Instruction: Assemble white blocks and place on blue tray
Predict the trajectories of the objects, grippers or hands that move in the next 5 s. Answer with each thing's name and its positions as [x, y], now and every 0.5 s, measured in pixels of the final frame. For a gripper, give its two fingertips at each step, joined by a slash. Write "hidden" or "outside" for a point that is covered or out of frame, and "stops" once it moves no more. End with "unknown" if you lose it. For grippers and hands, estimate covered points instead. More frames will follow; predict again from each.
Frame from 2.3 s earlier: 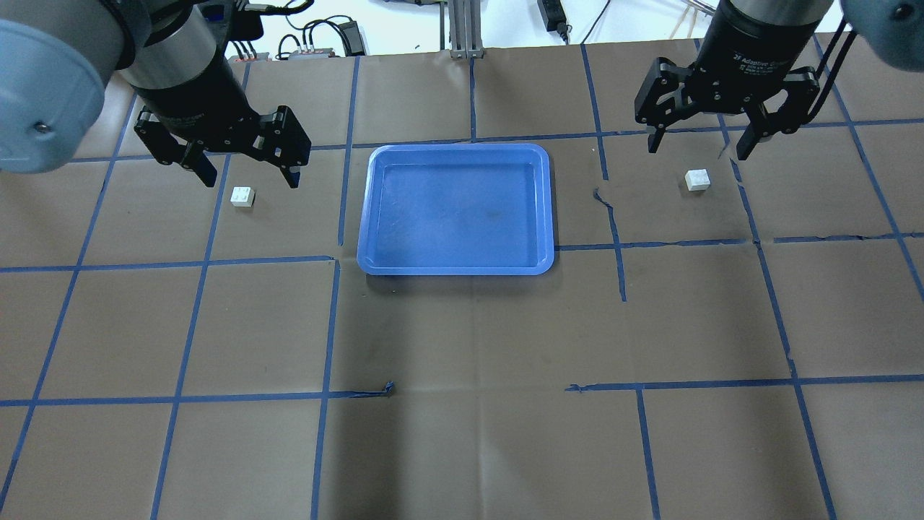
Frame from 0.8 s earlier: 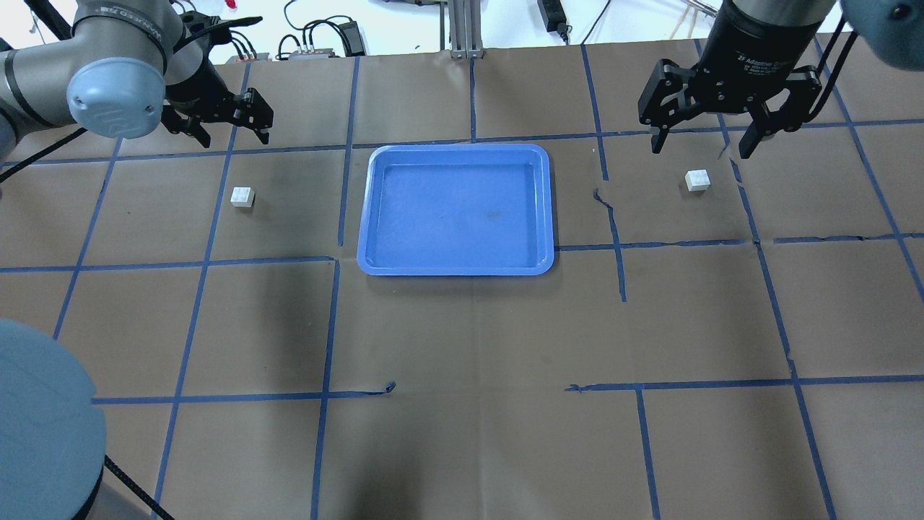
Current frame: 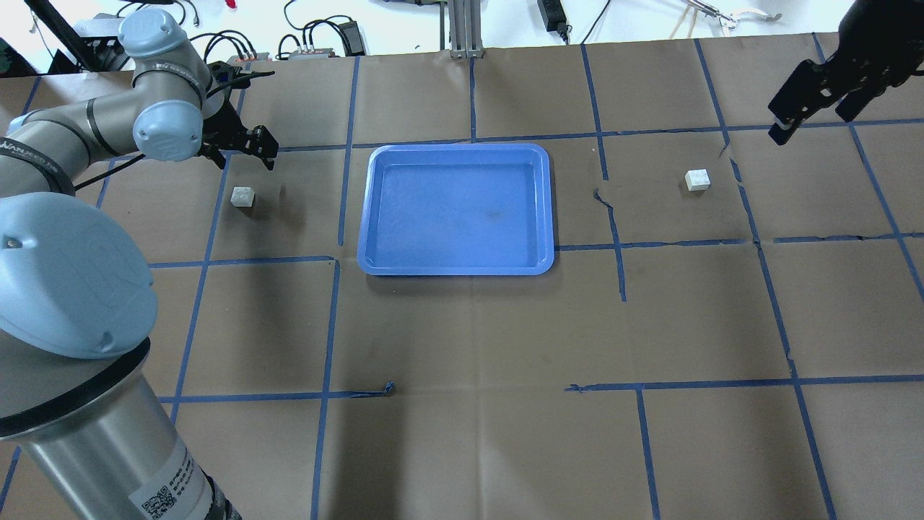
small white block: [243, 196] [243, 196] [243, 196] [239, 193] [234, 187] [228, 182] hidden [394, 169] [414, 181] [435, 202] [441, 209]
robot's left gripper: [223, 167]/[268, 167] [228, 186]/[268, 188] [229, 190]/[264, 193] [216, 197]/[250, 200] [220, 202]/[244, 204] [220, 191]/[237, 192] [272, 159]/[288, 166] [359, 161]/[370, 175] [410, 176]/[412, 193] [429, 199]/[429, 215] [435, 207]/[436, 223]
robot's right gripper: [776, 139]/[838, 117] [815, 130]/[835, 79] [826, 137]/[806, 85] [792, 136]/[761, 92] [752, 148]/[728, 106] [736, 168]/[718, 127] [718, 187]/[704, 146] [711, 203]/[697, 162] [710, 205]/[698, 168] [707, 200]/[700, 176] [708, 191]/[703, 175]

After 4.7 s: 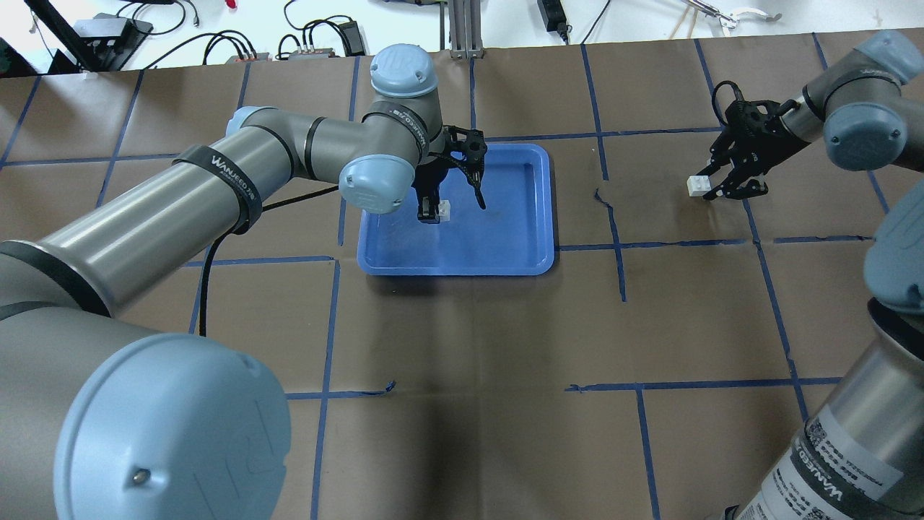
small white block: [699, 185] [701, 175] [703, 162] [686, 149] [625, 155] [559, 165] [497, 183] [479, 195] [467, 203] [464, 206] [461, 209]
robot's left gripper: [433, 203]/[433, 219] [436, 208]/[436, 224] [435, 196]/[435, 231] [429, 169]/[430, 213] [391, 113]/[399, 164] [300, 78]/[337, 128] [201, 97]/[270, 122] [181, 151]/[261, 153] [184, 167]/[263, 163] [181, 182]/[261, 174] [182, 184]/[262, 176]
robot's right gripper: [707, 198]/[701, 177] [708, 188]/[703, 173] [713, 168]/[709, 152] [701, 156]/[697, 139] [632, 165]/[629, 148] [563, 174]/[563, 157] [502, 193]/[503, 177] [474, 208]/[476, 192] [470, 212]/[472, 196] [466, 216]/[468, 200] [467, 219]/[468, 203]

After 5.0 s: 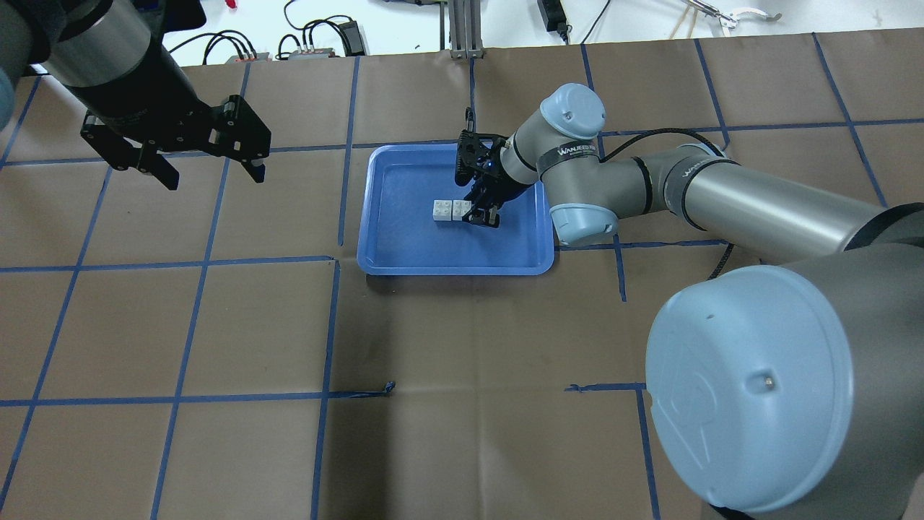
robot's right gripper: [467, 219]/[468, 203] [466, 219]/[467, 203] [465, 219]/[467, 203] [465, 221]/[467, 201] [465, 221]/[467, 200] [465, 223]/[468, 198] [470, 230]/[474, 188] [496, 220]/[508, 179] [555, 190]/[589, 155] [607, 174]/[668, 158] [647, 143]/[728, 137]

